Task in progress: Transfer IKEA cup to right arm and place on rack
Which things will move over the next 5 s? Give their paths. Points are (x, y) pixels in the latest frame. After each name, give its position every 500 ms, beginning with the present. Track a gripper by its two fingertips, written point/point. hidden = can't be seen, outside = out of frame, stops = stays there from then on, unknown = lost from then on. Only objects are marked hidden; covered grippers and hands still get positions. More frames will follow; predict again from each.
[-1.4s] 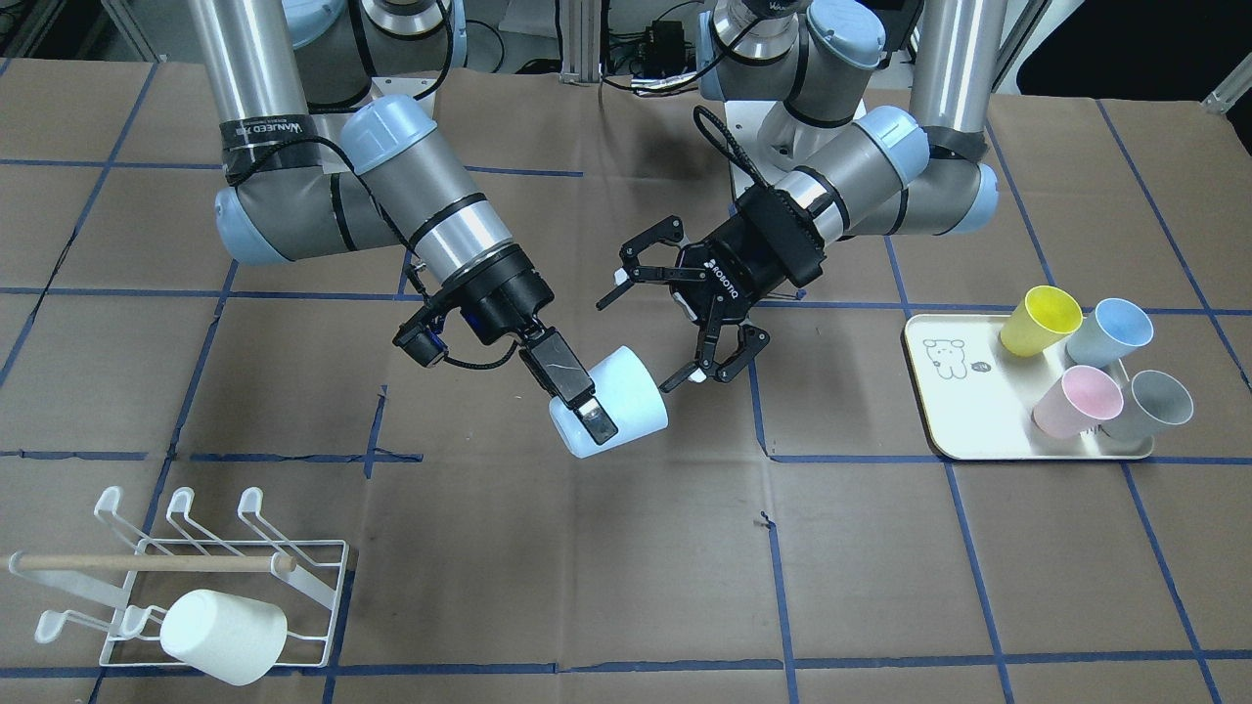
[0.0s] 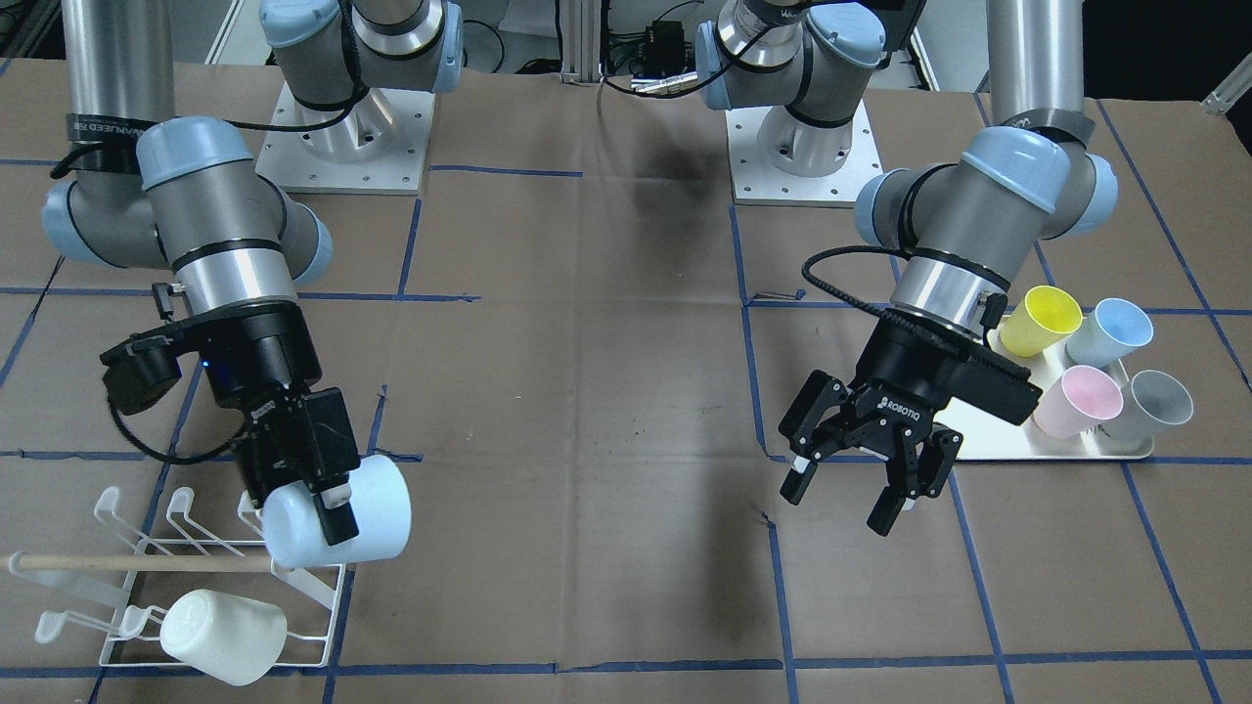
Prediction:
pale blue IKEA cup: (336, 514) (105, 556) (57, 605) (9, 654) (11, 659) (25, 653) (40, 648) (63, 641) (75, 637) stops
robot's left gripper: (872, 528)/(792, 499) (852, 500)/(763, 498) (872, 411)/(782, 414) (903, 356)/(814, 360) (901, 335)/(810, 340) (893, 317)/(802, 321) (896, 311)/(805, 315) stops
robot's right gripper: (345, 538)/(312, 549) (114, 573)/(21, 589) outside outside (10, 689)/outside (39, 677)/outside (52, 669)/outside (58, 665)/outside (69, 655)/outside (12, 640)/outside outside

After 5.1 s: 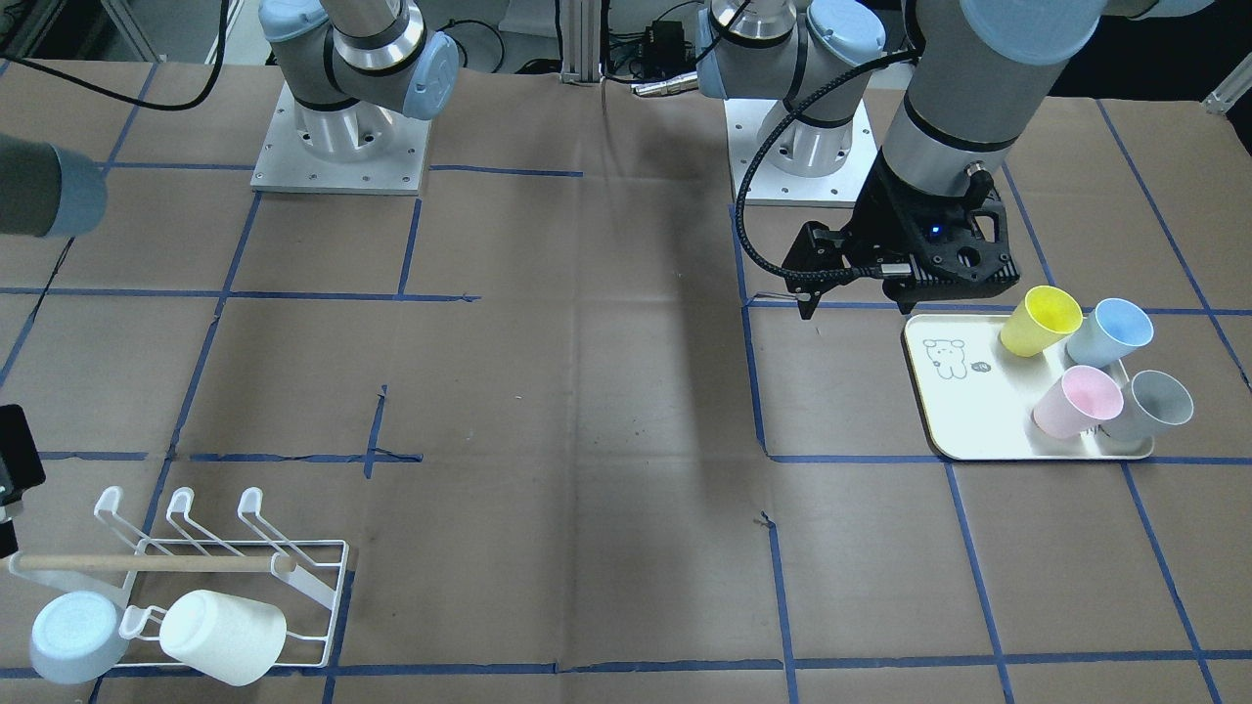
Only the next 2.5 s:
robot's right gripper: (1, 561)/outside (162, 433)/(73, 442) (325, 333)/(243, 352) (390, 259)/(305, 279) (385, 228)/(292, 235) (380, 217)/(286, 219)

